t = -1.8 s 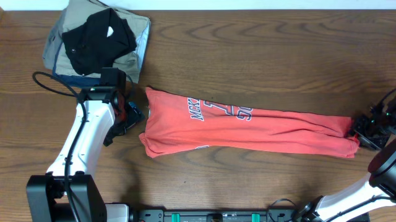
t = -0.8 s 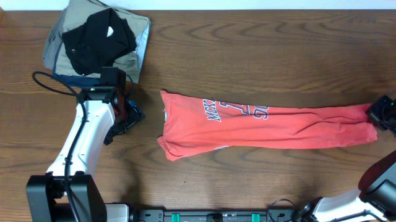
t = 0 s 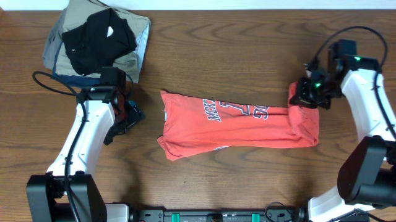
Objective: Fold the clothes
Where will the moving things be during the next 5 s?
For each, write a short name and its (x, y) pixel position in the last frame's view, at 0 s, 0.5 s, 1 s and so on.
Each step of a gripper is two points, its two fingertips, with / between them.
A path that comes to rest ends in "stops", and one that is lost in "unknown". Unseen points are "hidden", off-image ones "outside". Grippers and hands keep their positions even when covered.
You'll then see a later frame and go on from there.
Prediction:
red printed T-shirt: (235, 126) (230, 126) (228, 126) stops
robot's left gripper: (112, 135)/(135, 120) (113, 136)/(136, 121) (113, 136)/(136, 121) (113, 136)/(136, 121) (113, 136)/(136, 121) (115, 136)/(137, 120) (115, 136)/(137, 120) (116, 135)/(138, 119) (116, 135)/(138, 119) (116, 135)/(139, 119) (130, 129)/(156, 117)
robot's right gripper: (291, 103)/(291, 103) (268, 108)/(268, 108) (256, 122)/(256, 122) (237, 123)/(251, 124) (240, 121)/(249, 122) (244, 115)/(244, 115) (242, 112)/(250, 113) (286, 99)/(295, 101) (282, 129)/(290, 131) (283, 130)/(299, 135) (302, 88)/(332, 99)

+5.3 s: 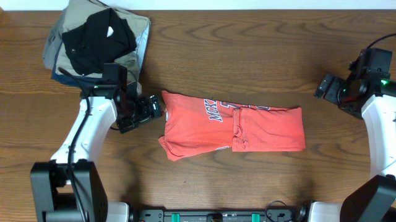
red printed T-shirt: (226, 126) (226, 126) (226, 126) (227, 126) (221, 129) (192, 132) (187, 128) (199, 128) (212, 128) (220, 128) (220, 130)
robot's left gripper: (139, 123)/(164, 113) (151, 125)/(173, 115) (167, 128)/(189, 122) (175, 127)/(189, 122) (179, 130)/(180, 130) (137, 133)/(138, 133) (139, 114)/(140, 114) (190, 115)/(191, 115) (224, 120)/(225, 120) (236, 123)/(239, 122) (243, 121)/(252, 121)

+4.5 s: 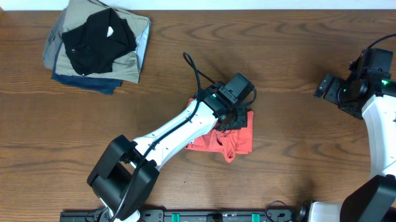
red printed T-shirt: (220, 128) (220, 130) (219, 131) (219, 131) (219, 131) (219, 130) (222, 129) (226, 128) stops
robot's left gripper: (236, 123)/(239, 122) (243, 121)/(252, 121) (204, 114)/(226, 113) (199, 117)/(225, 113) (211, 114)/(224, 112) (223, 110)/(223, 110) (245, 97)/(246, 97) (251, 110)/(271, 107) (238, 109)/(269, 111) (213, 136)/(237, 140) (221, 143)/(234, 145)

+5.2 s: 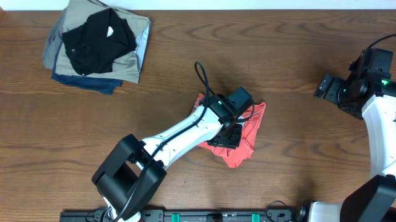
red printed T-shirt: (228, 128) (228, 128) (230, 130) (235, 138) (235, 140) (237, 141) (238, 141) (240, 142) (242, 143) (236, 146) (235, 147)
robot's left gripper: (223, 143)/(232, 145) (228, 144)/(229, 144) (252, 153)/(253, 153) (258, 169)/(260, 170) (255, 167)/(270, 174) (245, 127)/(253, 129) (256, 141)/(257, 141) (264, 140)/(265, 141) (226, 138)/(227, 138) (211, 155)/(212, 155) (219, 142)/(219, 142)

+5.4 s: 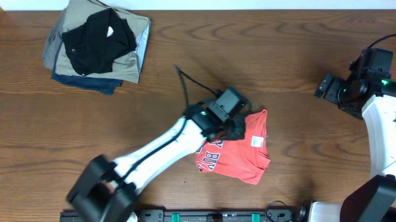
red printed T-shirt: (234, 147) (234, 147) (234, 147) (234, 147) (235, 148) (236, 149) (233, 146) (229, 142) (226, 138) stops
robot's left gripper: (239, 131)/(240, 131) (265, 150)/(266, 150) (271, 149)/(271, 149) (254, 138)/(255, 138) (265, 152)/(265, 152) (250, 124)/(253, 125) (217, 122)/(220, 122) (211, 121)/(214, 120) (192, 118)/(196, 117) (198, 155)/(201, 155) (192, 167)/(192, 166)

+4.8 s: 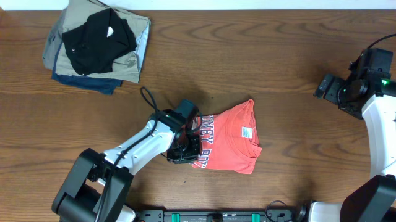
red printed T-shirt: (225, 138) (225, 138) (225, 138) (225, 138) (228, 137) (220, 127) (176, 83) (149, 51) (145, 37) (146, 29) (148, 23)
robot's left gripper: (195, 161)/(197, 161) (184, 153)/(198, 151) (160, 134)/(187, 127) (188, 141)/(210, 135) (205, 141)/(207, 141) (195, 136)/(196, 135) (155, 77)/(157, 77) (130, 46)/(131, 46) (118, 29)/(120, 29) (117, 24)/(118, 24) (120, 16)/(122, 16)

